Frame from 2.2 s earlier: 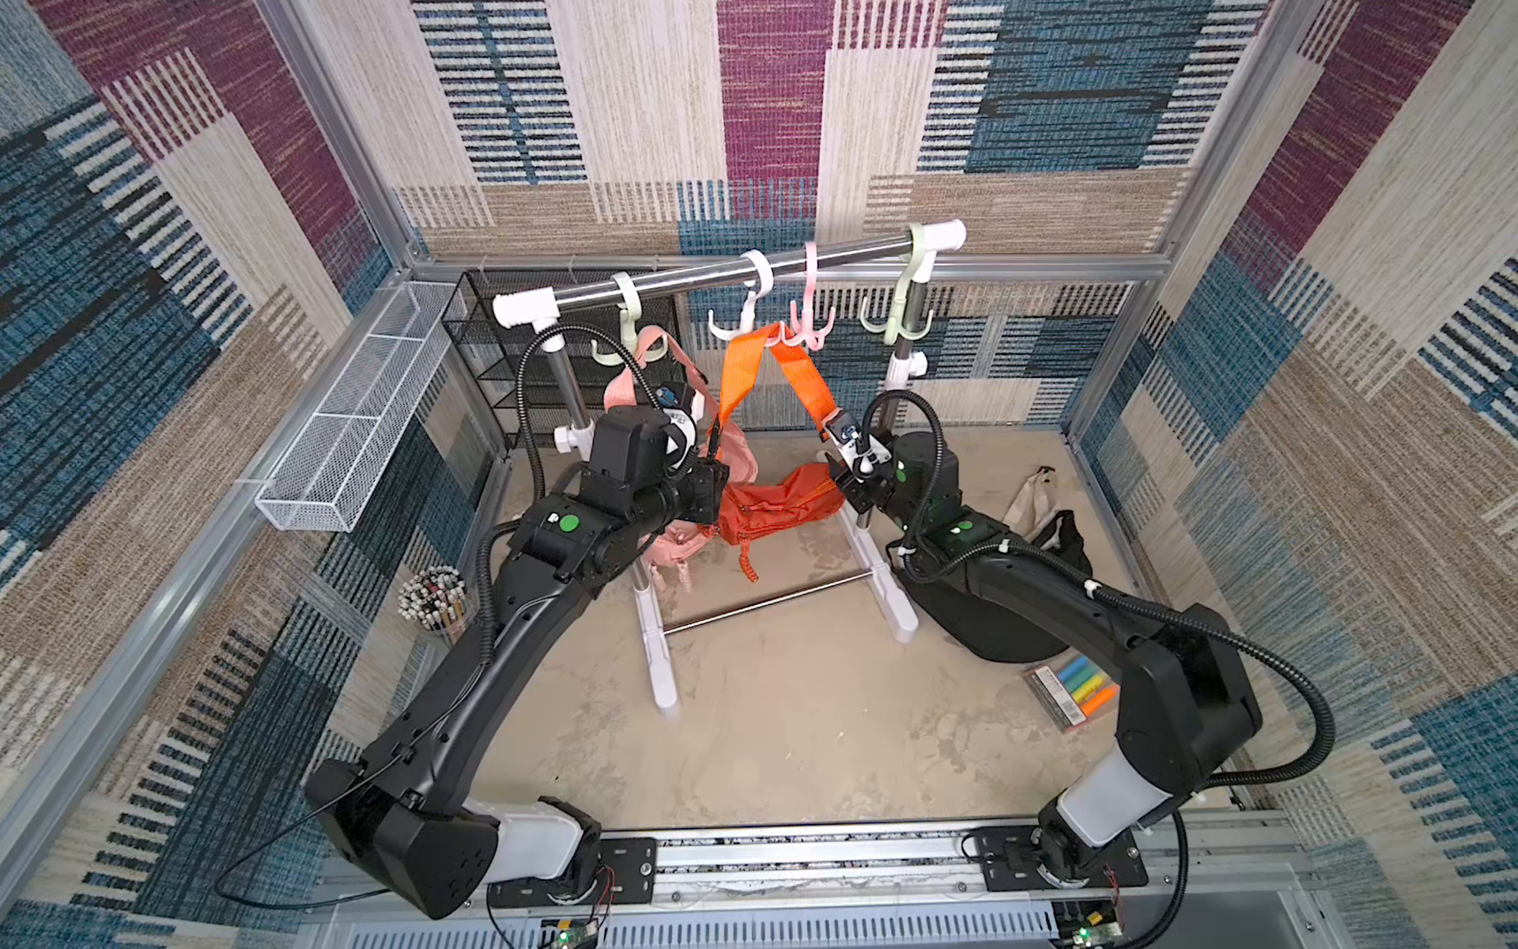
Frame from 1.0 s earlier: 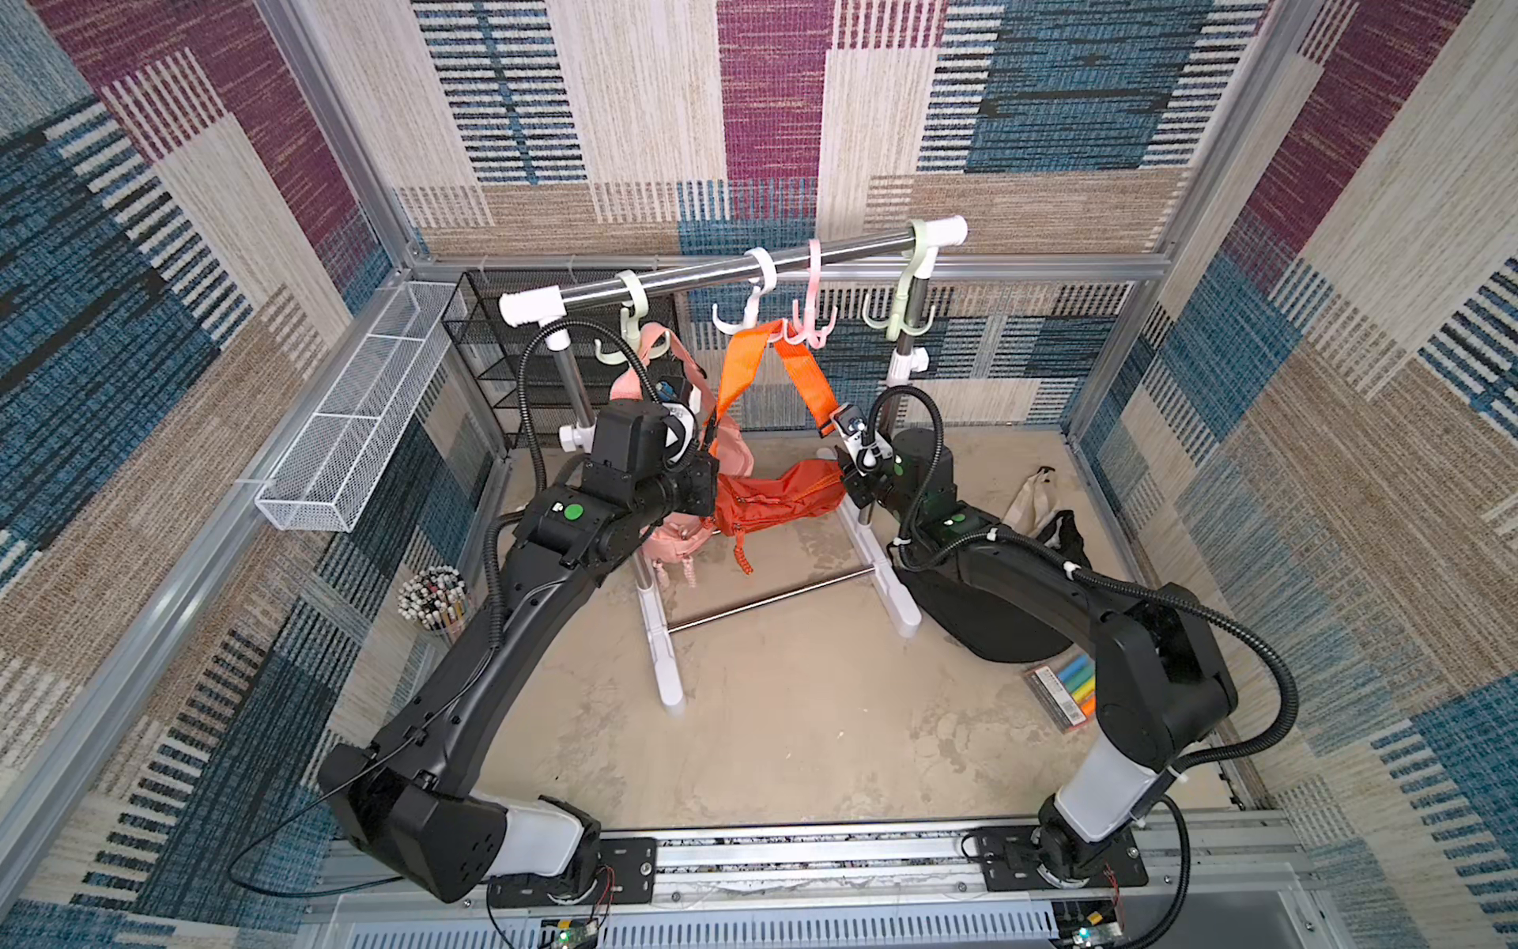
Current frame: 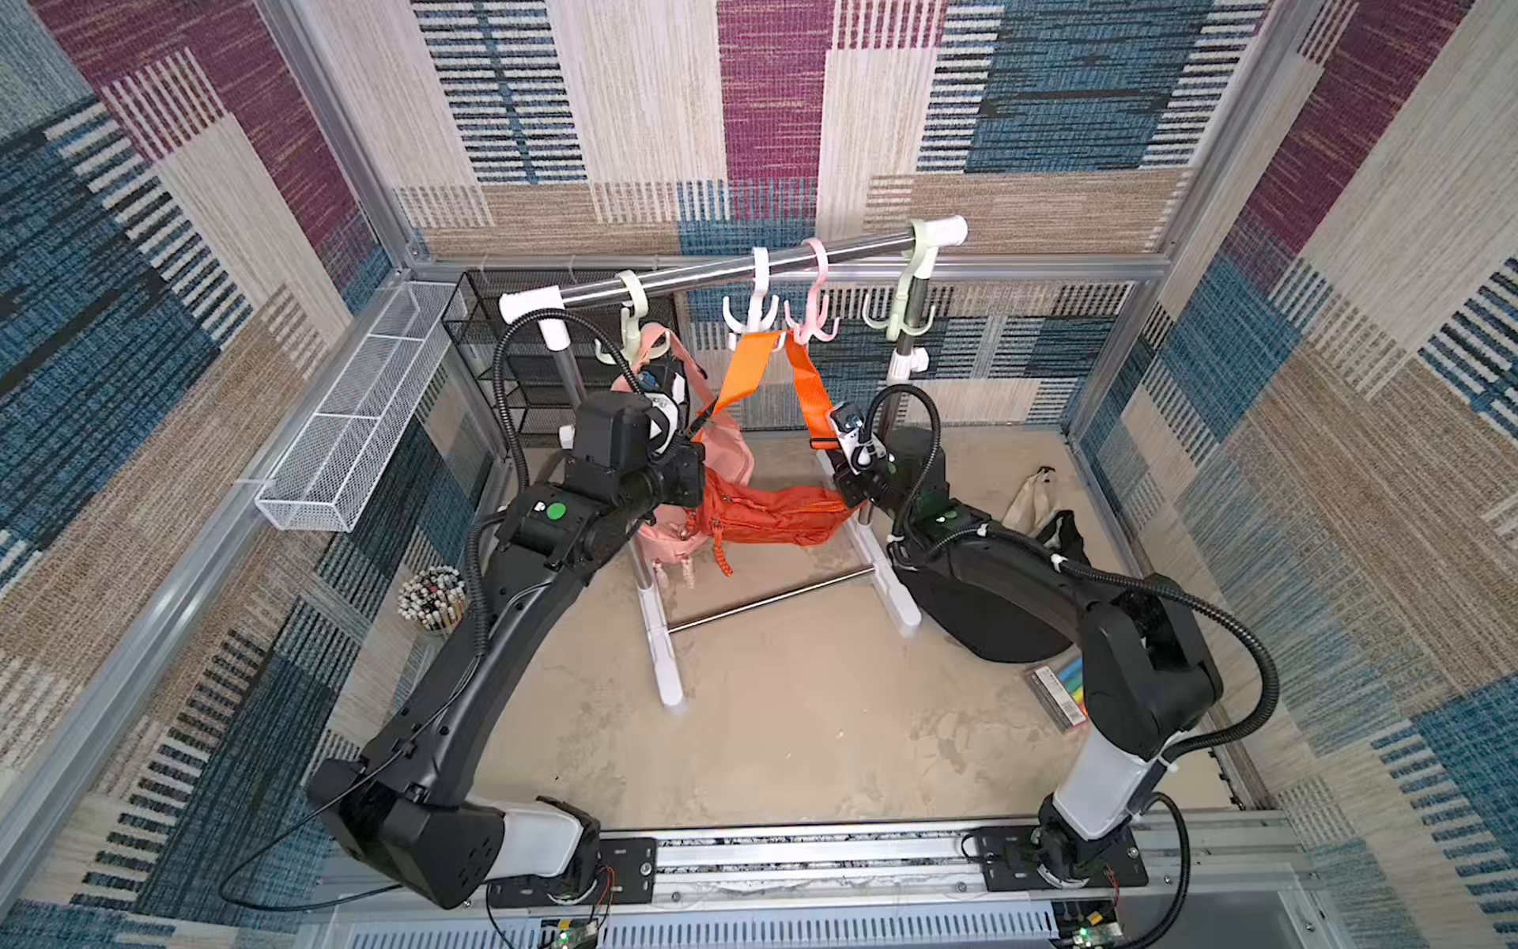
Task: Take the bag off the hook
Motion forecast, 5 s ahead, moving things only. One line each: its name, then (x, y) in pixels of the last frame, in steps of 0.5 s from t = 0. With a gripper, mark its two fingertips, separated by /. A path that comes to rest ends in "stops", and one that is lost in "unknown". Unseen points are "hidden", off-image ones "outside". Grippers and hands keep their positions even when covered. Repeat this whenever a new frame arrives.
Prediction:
orange waist bag: (771, 486) (771, 495) (775, 494) (780, 489) (784, 480) (790, 478) (795, 476) (801, 467) (806, 454) (807, 432) (817, 440)
pink waist bag: (683, 475) (685, 475) (688, 477) (692, 483) (698, 496) stops
robot's left gripper: (694, 452)/(695, 452) (697, 454)/(697, 454) (700, 450)/(700, 450) (700, 449)/(701, 449) (697, 438)/(698, 438) (701, 431)/(701, 431) (703, 425)/(703, 425) (703, 423)/(704, 423) (706, 397)/(707, 397) (708, 355)/(709, 355) (703, 370)/(704, 370)
robot's right gripper: (827, 448)/(844, 437) (826, 481)/(852, 461) (833, 476)/(847, 465) (841, 459)/(848, 454) (853, 431)/(861, 425) (868, 425)/(876, 419) (877, 416)/(886, 409) (884, 406)/(893, 398) (887, 385)/(896, 377) (884, 354)/(894, 346) (908, 355)/(917, 348)

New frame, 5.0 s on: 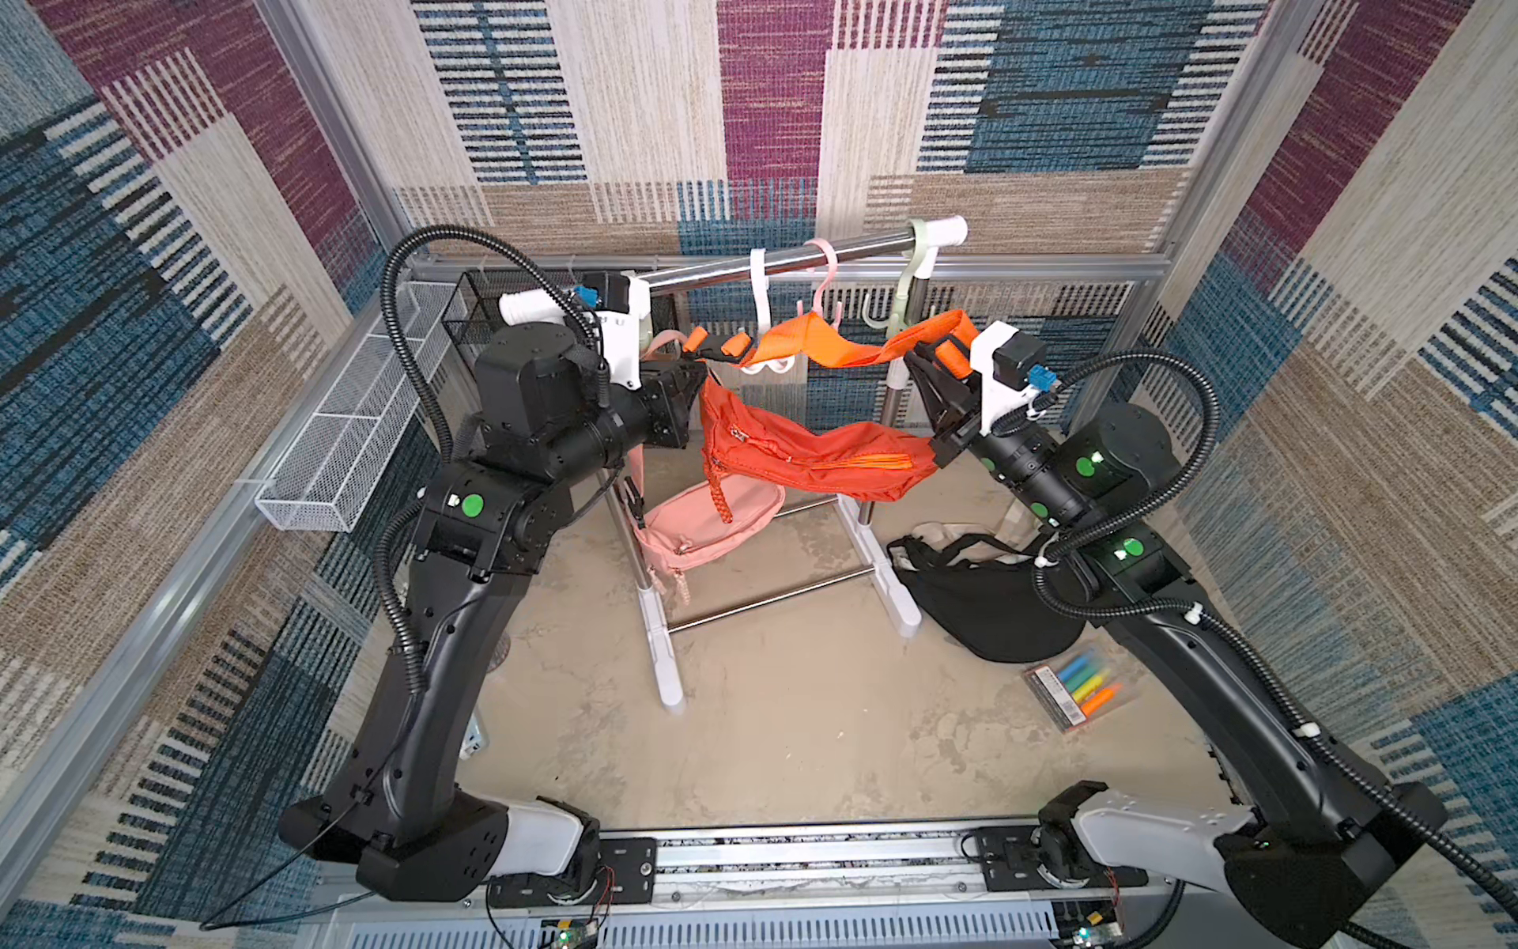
orange waist bag: (816, 437) (829, 486) (849, 552) (871, 629) (894, 706) (897, 727) (908, 717) (916, 698) (921, 690) (934, 682) (942, 674)
robot's left gripper: (704, 368)/(704, 368) (705, 418)/(706, 418) (720, 488)/(721, 488) (767, 572)/(768, 572) (769, 669)/(769, 669) (780, 711)/(780, 711) (806, 693)/(806, 693) (817, 662)/(818, 662) (822, 655)/(823, 655) (841, 642)/(846, 642) (854, 636)/(866, 635)
robot's right gripper: (907, 354)/(916, 346) (920, 402)/(928, 396) (954, 458)/(960, 454) (984, 533)/(986, 533) (987, 619)/(988, 619) (987, 659)/(988, 659) (983, 650)/(984, 650) (984, 599)/(987, 600) (1001, 597)/(1005, 599) (1003, 585)/(1006, 586) (997, 560)/(1019, 568)

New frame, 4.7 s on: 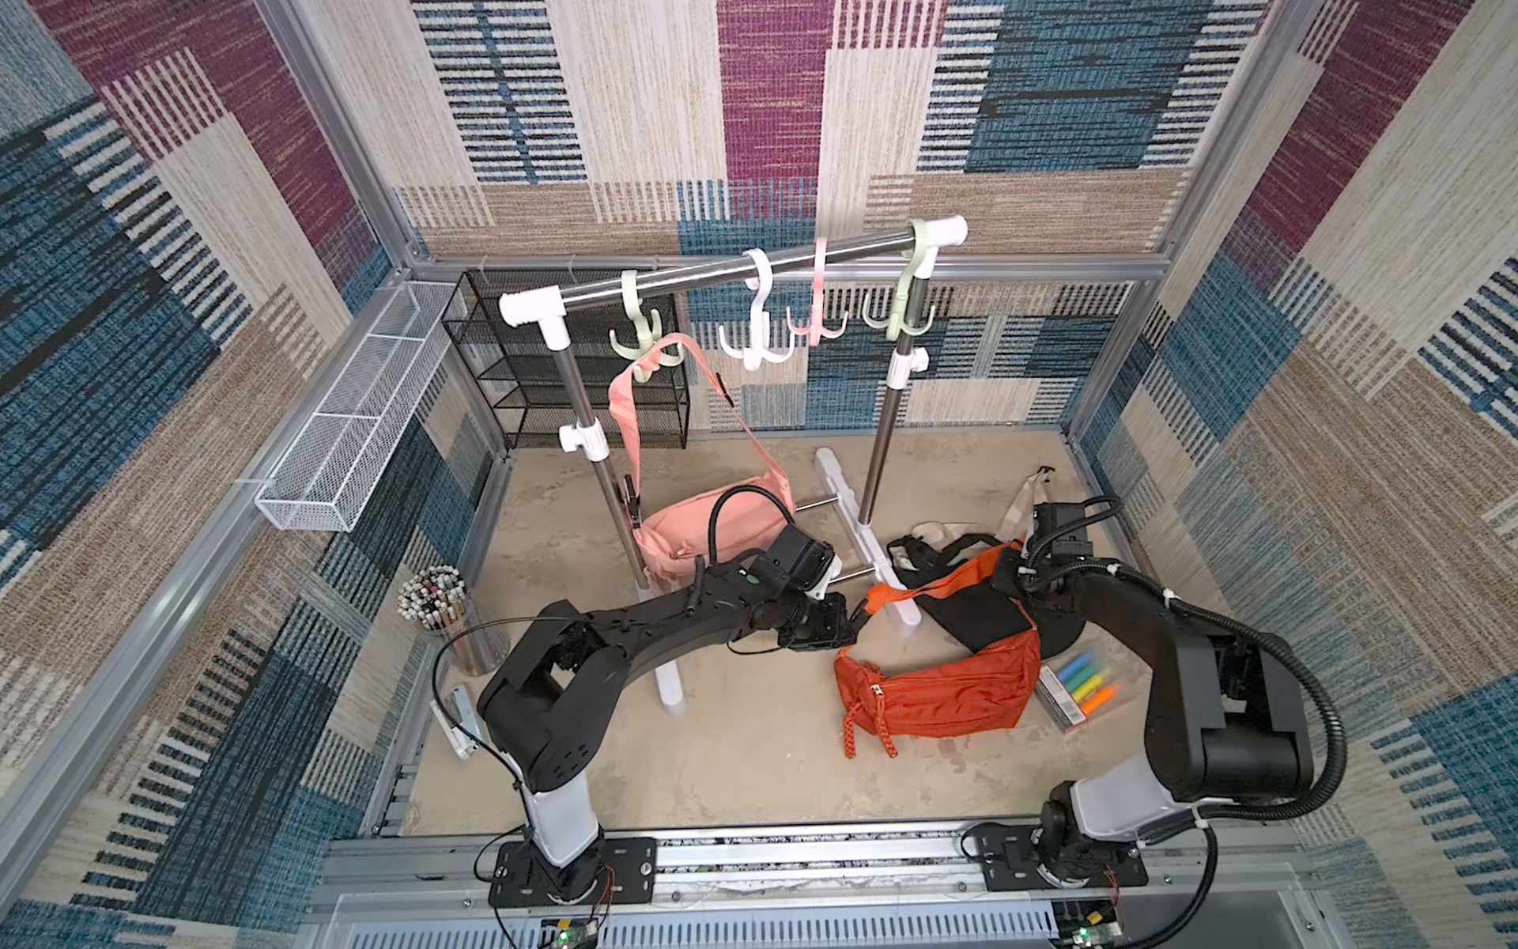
robot's left gripper: (850, 641)/(856, 640) (844, 626)/(861, 625) (809, 610)/(826, 615) (727, 593)/(743, 598) (685, 534)/(703, 536) (660, 504)/(681, 504) (646, 485)/(668, 483) (649, 476)/(668, 474) (647, 473)/(662, 473) (646, 473)/(665, 473) (625, 471)/(652, 470)
robot's right gripper: (1006, 578)/(1008, 579) (994, 555)/(1034, 569) (1012, 525)/(1054, 542) (1018, 495)/(1054, 503) (974, 469)/(1003, 470) (872, 454)/(901, 451) (796, 442)/(823, 431) (768, 459)/(794, 439) (752, 453)/(774, 433) stops

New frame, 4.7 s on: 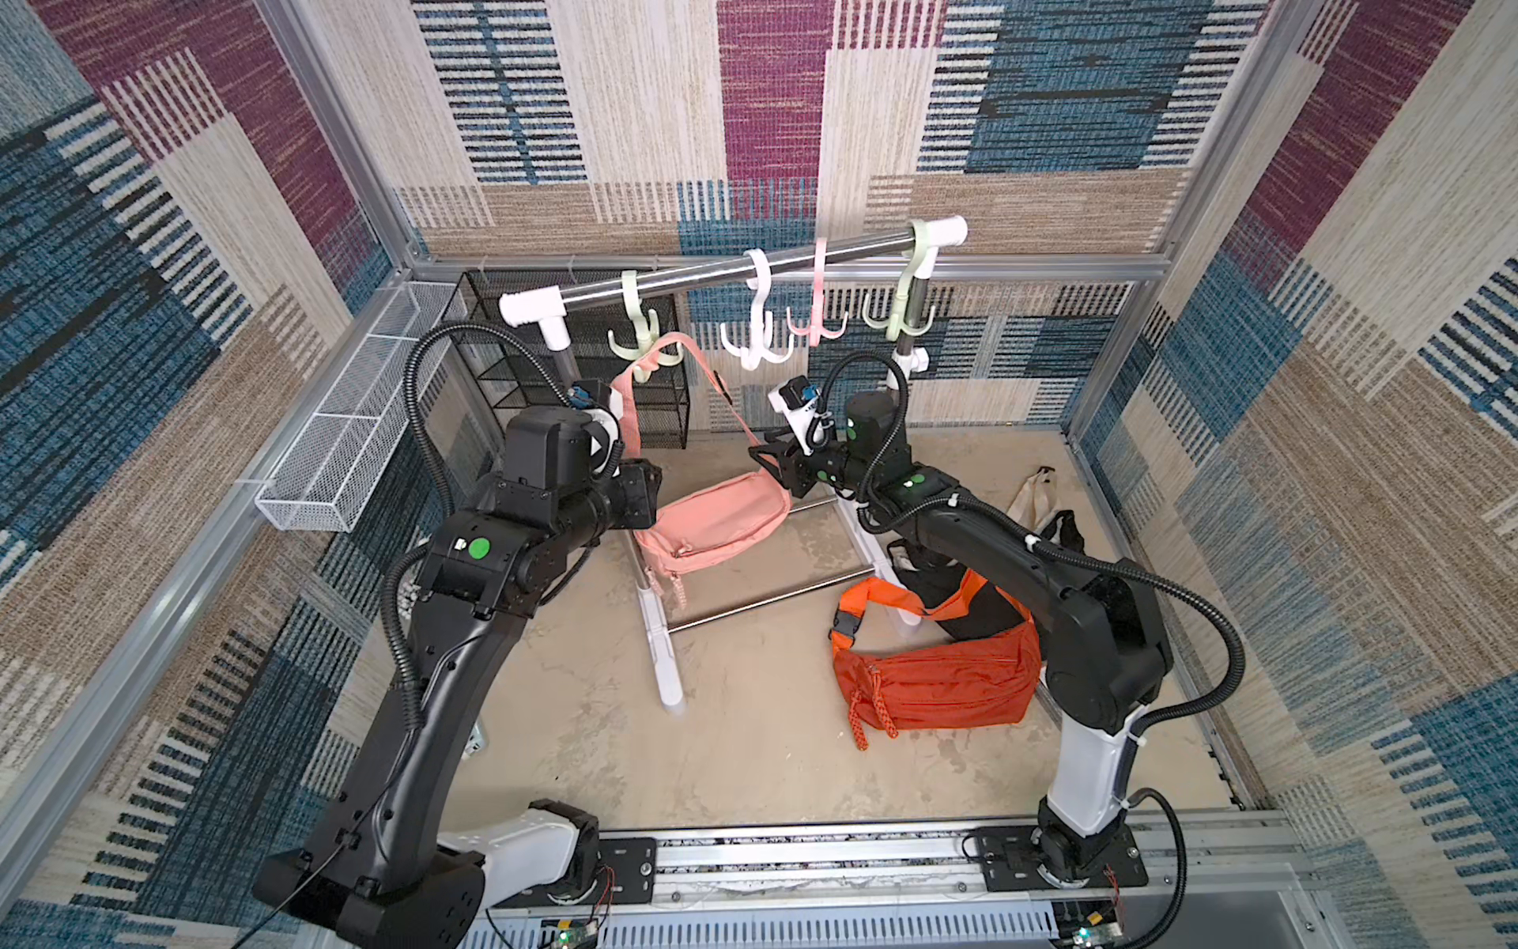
pink waist bag: (702, 493) (702, 494) (702, 496) (705, 495) (705, 488) (710, 475) (716, 482) (727, 495) (753, 560) (786, 662) (793, 727)
robot's left gripper: (631, 474)/(659, 474) (631, 472)/(658, 470) (629, 476)/(651, 475) (635, 471)/(638, 471) (633, 469)/(634, 469) (626, 458)/(628, 458) (620, 464)/(622, 464) (626, 479)/(628, 479) (642, 524)/(643, 524) (669, 647)/(670, 647) (680, 669)/(681, 669)
robot's right gripper: (750, 450)/(764, 437) (750, 445)/(761, 434) (748, 454)/(764, 440) (757, 462)/(768, 452) (765, 451)/(766, 450) (776, 431)/(776, 431) (790, 430)/(791, 430) (806, 442)/(807, 441) (844, 481)/(845, 480) (888, 606)/(889, 605) (870, 651)/(871, 651)

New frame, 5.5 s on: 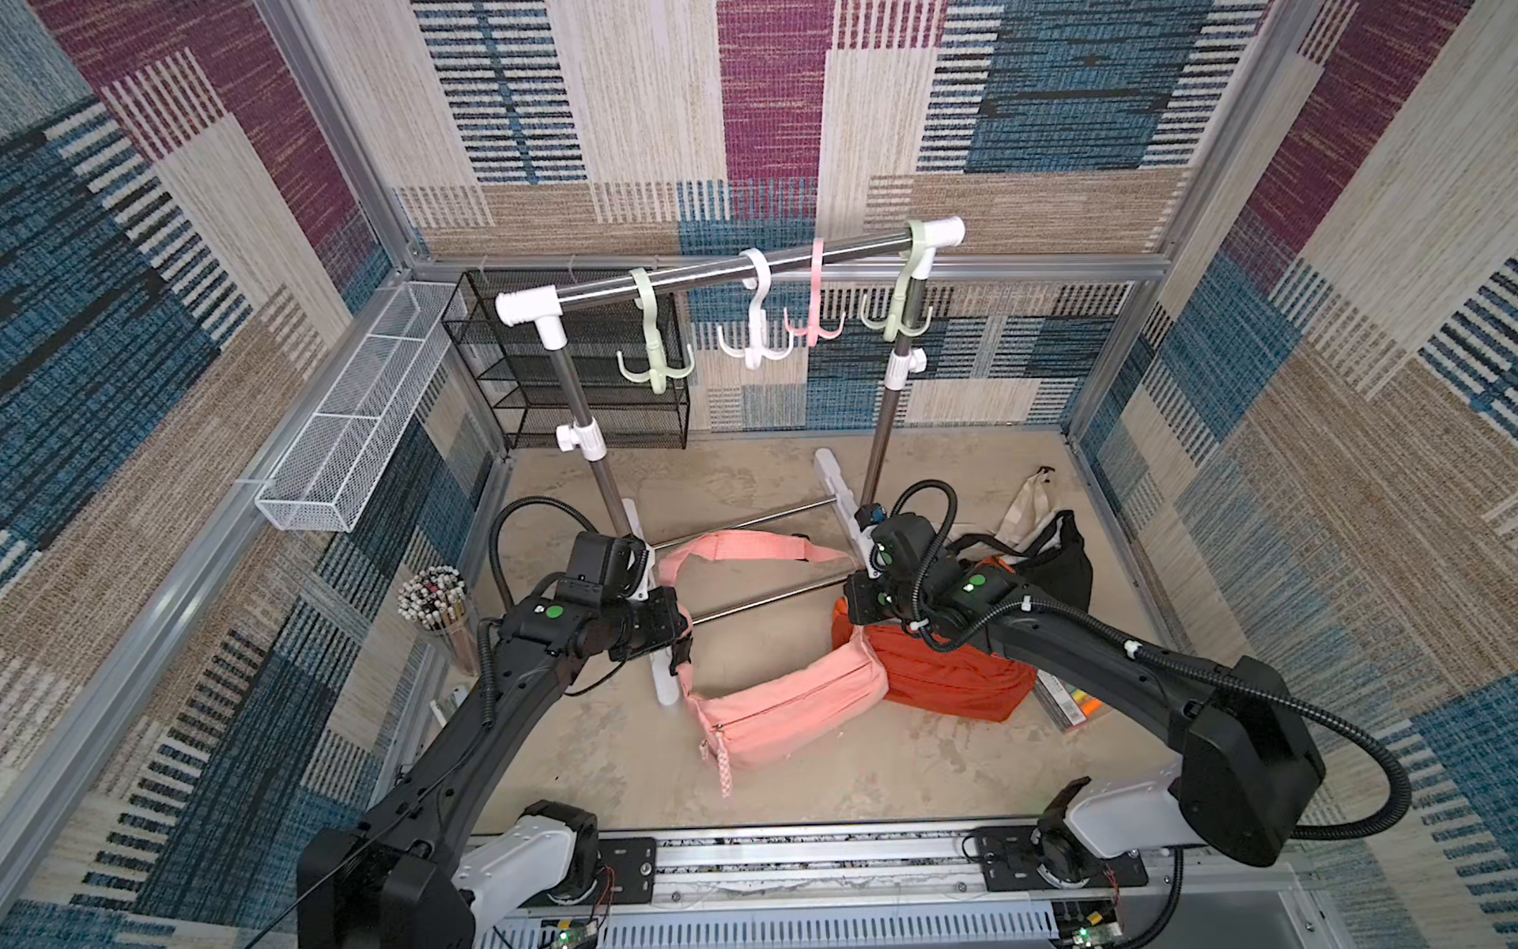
robot's left gripper: (685, 624)/(685, 624) (676, 606)/(676, 606) (675, 602)/(678, 601) (675, 592)/(682, 591) (670, 589)/(677, 587) (662, 579)/(670, 578) (597, 583)/(637, 578) (568, 609)/(610, 602) (548, 613)/(587, 599) (554, 611)/(594, 601) (552, 581)/(610, 568)
robot's right gripper: (846, 589)/(847, 588) (849, 579)/(850, 579) (847, 573)/(848, 573) (860, 573)/(863, 573) (867, 596)/(872, 595) (872, 575)/(898, 573) (908, 540)/(948, 541) (971, 532)/(1040, 542) (1029, 565)/(1094, 585) (989, 570)/(1048, 573) (983, 553)/(1042, 554)

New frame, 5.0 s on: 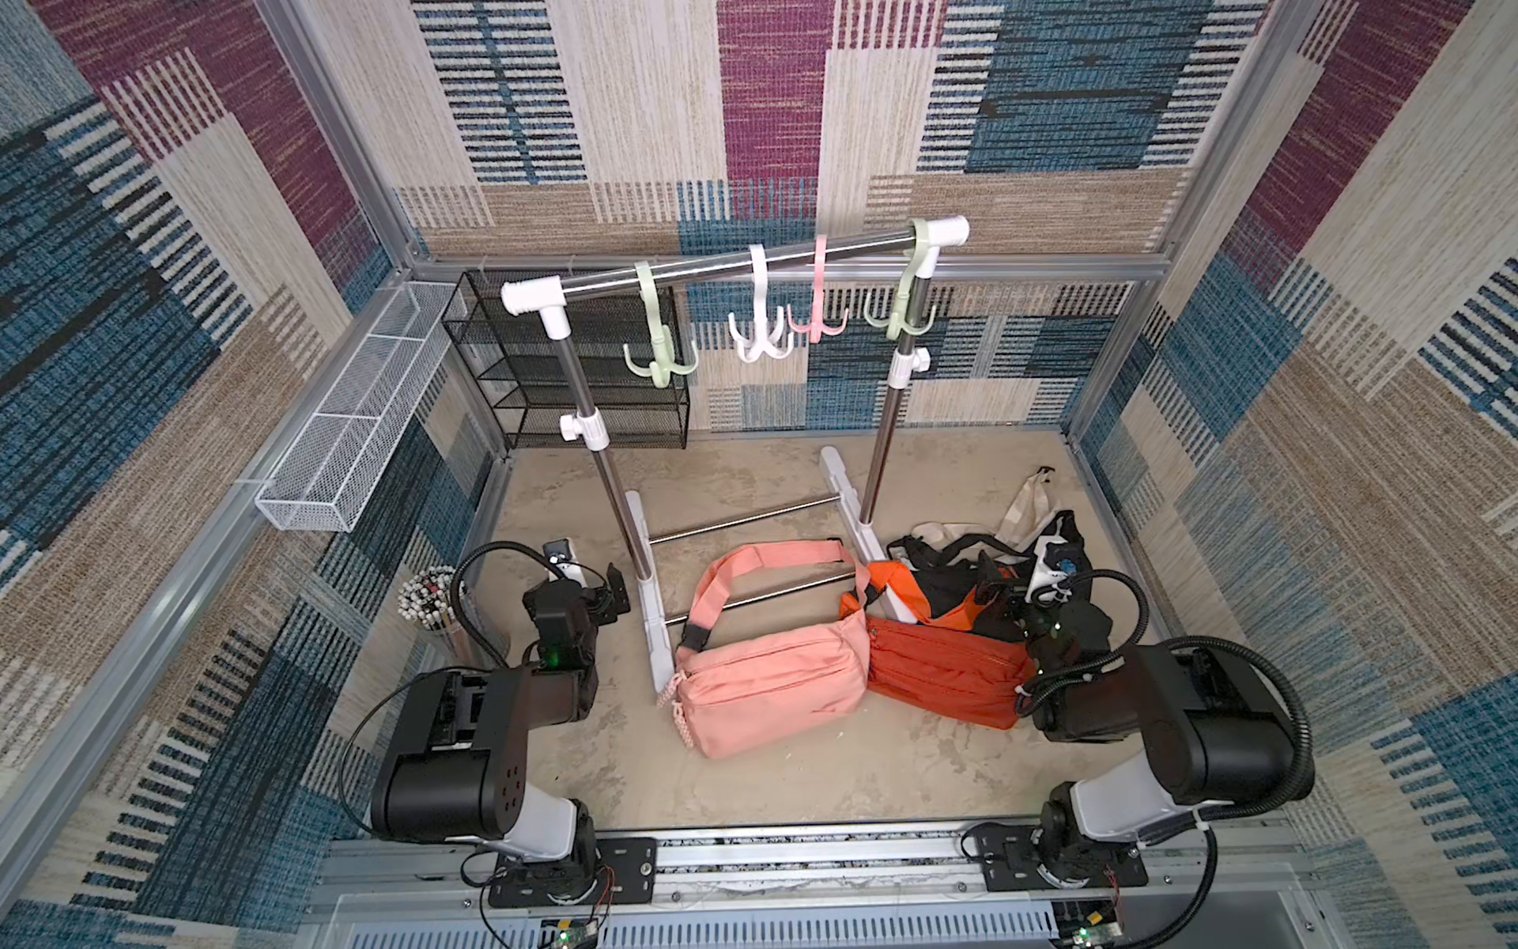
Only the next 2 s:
robot's left gripper: (552, 581)/(610, 568) (557, 578)/(615, 568) (561, 586)/(620, 578) (582, 593)/(639, 594) (572, 567)/(629, 564)

